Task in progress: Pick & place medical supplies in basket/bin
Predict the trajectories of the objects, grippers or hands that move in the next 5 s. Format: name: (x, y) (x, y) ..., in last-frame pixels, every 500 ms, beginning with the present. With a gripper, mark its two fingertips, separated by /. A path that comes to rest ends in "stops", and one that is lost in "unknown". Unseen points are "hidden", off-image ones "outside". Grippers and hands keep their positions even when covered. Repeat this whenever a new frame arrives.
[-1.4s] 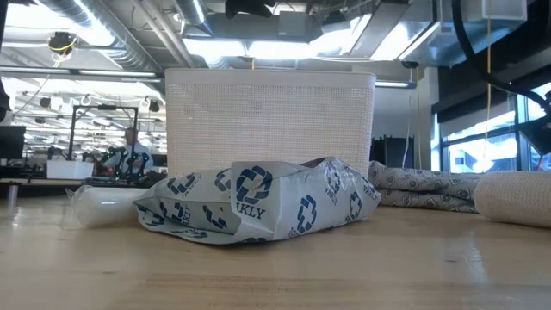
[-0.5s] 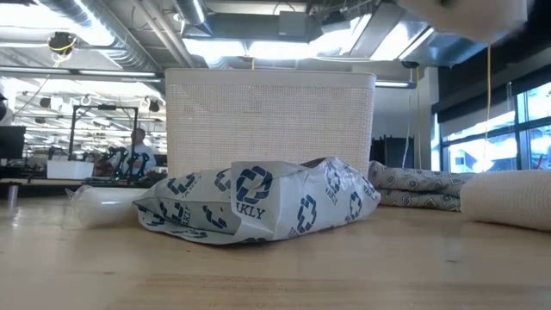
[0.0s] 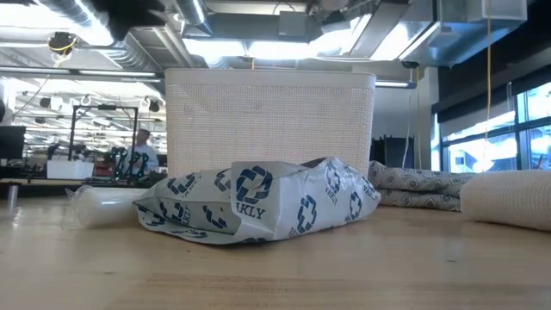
beige elastic bandage roll: (523, 200) (523, 200) (523, 200) (523, 200) (523, 200) (523, 200) (523, 200) (522, 200) (521, 200) (517, 197) (459, 95)
robot's left gripper: (167, 23)/(166, 10) (160, 39)/(160, 27) (160, 40)/(159, 27) (160, 40)/(159, 27) (162, 37)/(161, 25) (158, 44)/(156, 34) (153, 50)/(151, 41) stops
robot's right gripper: outside (290, 97)/(297, 100) (296, 162)/(303, 162) (302, 167)/(310, 166) (303, 149)/(318, 147) (310, 90)/(324, 93) (345, 10)/(360, 30) (478, 90)/(506, 90) (519, 184)/outside (543, 225)/outside (469, 133)/(463, 148)

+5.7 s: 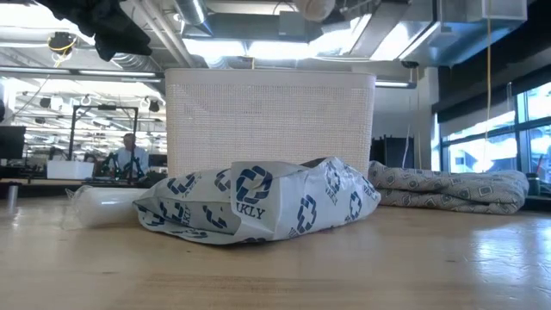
beige elastic bandage roll: (315, 3) (300, 45) hidden hidden hidden hidden hidden hidden hidden hidden hidden
gauze roll in clear wrapper: (114, 206) (114, 206) (114, 206) (114, 206) (114, 206) (114, 206) (114, 206) (114, 206) (114, 205) (114, 204) (166, 151)
robot's left gripper: (152, 54)/(150, 44) (152, 54)/(150, 44) (146, 61)/(145, 52) (147, 78)/(145, 70) (167, 46)/(161, 33) (187, 41)/(171, 18) (188, 73)/(171, 54) (152, 121)/(139, 101) (136, 201)/(127, 195) (127, 219)/(113, 220) (142, 162)/(135, 155)
robot's right gripper: outside (288, 48)/(295, 53) (293, 128)/(300, 129) (304, 153)/(311, 152) (302, 148)/(317, 148) (306, 71)/(321, 77) (343, 26)/(355, 30) (383, 41)/(398, 46) (385, 63)/(398, 65) stops

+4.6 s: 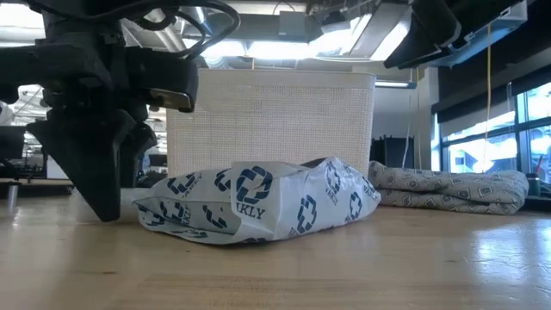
gauze roll in clear wrapper: (114, 204) (179, 138) (245, 72) (284, 33) hidden hidden hidden hidden hidden hidden hidden
robot's left gripper: (127, 219)/(114, 221) (164, 116)/(158, 106) outside (297, 77)/(300, 74) (309, 144)/(313, 143) (312, 155)/(319, 152) (308, 51)/(313, 46) (196, 26)/(194, 11) (118, 57)/(116, 47) outside outside
robot's right gripper: (385, 63)/(398, 65) (386, 66)/(399, 65) (388, 68)/(400, 67) (392, 73)/(404, 70) (399, 93)/(411, 87) (400, 95)/(410, 90) (401, 96)/(411, 91) (399, 95)/(410, 91) (397, 92)/(409, 90) stops

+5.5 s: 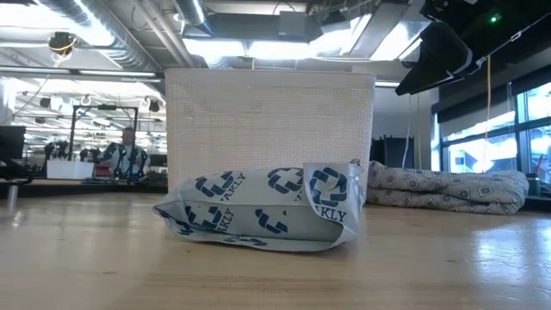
white gauze roll: hidden hidden hidden hidden hidden hidden hidden hidden (202, 18) (256, 10) hidden
robot's left gripper: outside outside outside outside outside outside outside (12, 120)/(5, 108) (199, 20)/(216, 16) outside outside
robot's right gripper: (396, 91)/(409, 90) (396, 91)/(409, 90) (395, 90)/(409, 90) (393, 90)/(407, 90) (392, 88)/(406, 89) (388, 85)/(403, 88) (386, 82)/(401, 86) (378, 77)/(395, 83) (348, 57)/(360, 57) (330, 43)/(343, 42) (322, 14)/(330, 35)

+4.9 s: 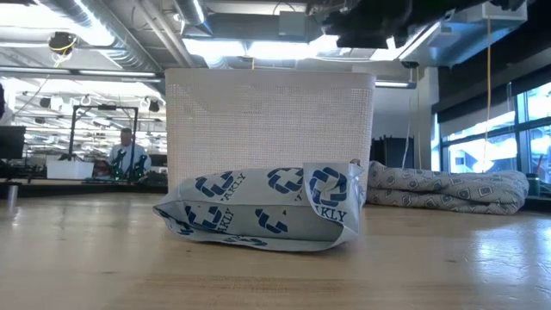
white gauze roll: hidden hidden hidden hidden hidden hidden hidden hidden hidden (253, 7) (254, 27)
robot's left gripper: outside outside outside outside outside outside outside outside outside (278, 18)/outside (260, 53)/(244, 29)
robot's right gripper: (326, 32)/(337, 41) outside outside outside outside outside outside outside outside (297, 30)/(288, 45) outside

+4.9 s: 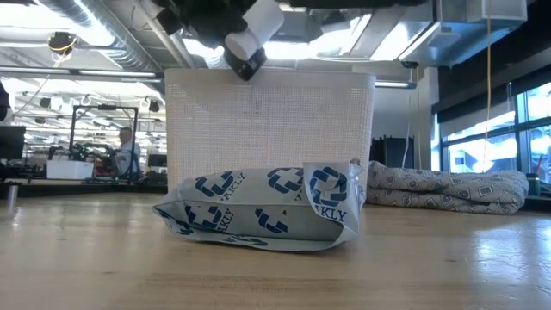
white gauze roll: (255, 28) (249, 19) (242, 15) (238, 14) (241, 18) (256, 29) (316, 20) hidden hidden hidden hidden
robot's left gripper: (263, 52)/(246, 29) (255, 43)/(237, 14) (246, 36)/(227, 3) (245, 38)/(224, 5) (246, 50)/(226, 18) (243, 63)/(221, 29) (286, 26)/(266, 7) (309, 0)/outside outside outside outside
robot's right gripper: outside/(290, 1) outside outside (252, 5)/(239, 1) (254, 9)/(242, 6) (263, 21)/(251, 20) (320, 19)/(314, 18) outside outside outside outside

